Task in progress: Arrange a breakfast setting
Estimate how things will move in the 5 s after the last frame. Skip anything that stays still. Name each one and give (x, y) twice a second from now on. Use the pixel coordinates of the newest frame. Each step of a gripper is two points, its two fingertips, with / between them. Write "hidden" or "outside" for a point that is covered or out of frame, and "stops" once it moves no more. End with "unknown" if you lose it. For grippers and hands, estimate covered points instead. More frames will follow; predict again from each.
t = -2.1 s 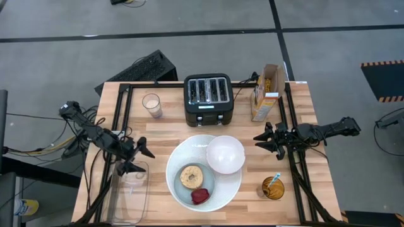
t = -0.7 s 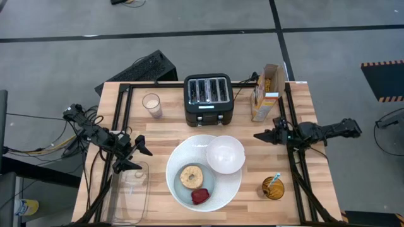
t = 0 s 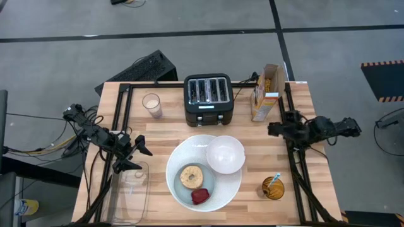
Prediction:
robot's right gripper: (278, 127)/(270, 127) (291, 123)/(283, 122) (300, 124)/(293, 123) (319, 114)/(310, 108) (296, 131)/(292, 128) (286, 148)/(285, 146) (287, 167)/(287, 162) (282, 180)/(282, 173) (279, 182)/(280, 174) (278, 183)/(278, 175) (277, 181)/(278, 177)

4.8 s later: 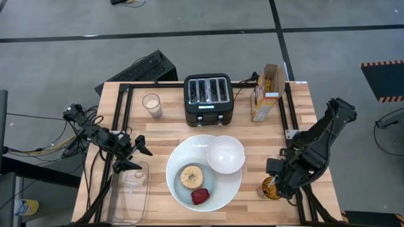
spoon with blue handle: (271, 183) (271, 183) (271, 183) (275, 183) (279, 183) (280, 175) (276, 159) (272, 142) (263, 150) (256, 163) (251, 168)
robot's right gripper: (277, 183)/(278, 176) (277, 181)/(278, 178) (278, 181)/(278, 178) (280, 183)/(280, 180) (283, 181)/(283, 178) (297, 173)/(296, 171) (294, 156)/(293, 154) (292, 135)/(291, 133) (283, 142)/(282, 141) (276, 154)/(274, 153) (268, 162)/(268, 161)

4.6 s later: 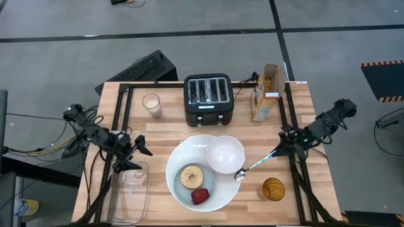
spoon with blue handle: (254, 165) (251, 169) (247, 172) (243, 174) (239, 176) (236, 179) (232, 178) (232, 178) stops
robot's right gripper: (274, 156)/(273, 155) (268, 163)/(267, 162) (265, 166)/(264, 165) (260, 166)/(260, 165) (256, 169)/(256, 168) (252, 172)/(252, 171) (249, 170)/(250, 169) stops

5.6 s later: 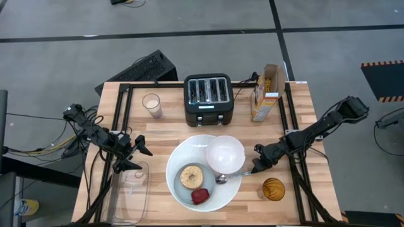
robot's right gripper: (252, 174)/(255, 173) (249, 171)/(253, 171) (247, 166)/(251, 166) (245, 162)/(249, 162) (244, 156)/(247, 156) (246, 154)/(248, 154) (256, 133)/(253, 130) (275, 124)/(269, 119) (293, 118)/(285, 113) (266, 126)/(264, 126) (263, 130)/(265, 131)

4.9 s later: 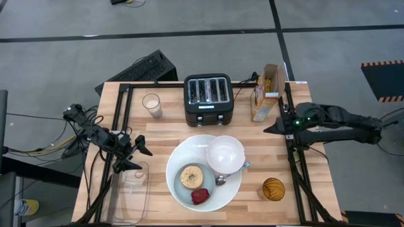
robot's right gripper: (263, 131)/(265, 132) (263, 129)/(265, 130) (263, 128)/(267, 130) (260, 123)/(269, 124) (257, 120)/(269, 121) (256, 116)/(269, 116) (255, 111)/(270, 111) (255, 107)/(271, 108) (257, 102)/(273, 104) (256, 102)/(270, 104) (259, 102)/(268, 104)

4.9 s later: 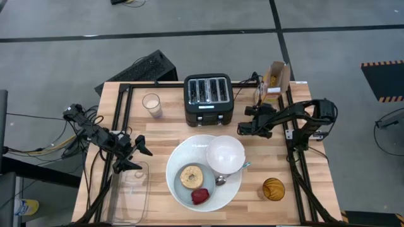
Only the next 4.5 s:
open cereal box: (270, 90) (273, 90) (273, 91) (268, 91) (265, 98) (263, 107) (264, 119) (262, 124) (259, 126) (256, 128)
robot's right gripper: (259, 102)/(269, 103) (263, 104)/(272, 105) (265, 106)/(274, 106) (265, 107)/(272, 103) (267, 111)/(272, 103) (274, 117)/(276, 107) (278, 120)/(276, 111) (275, 122)/(271, 113) (271, 121)/(265, 115) (268, 118)/(261, 113)

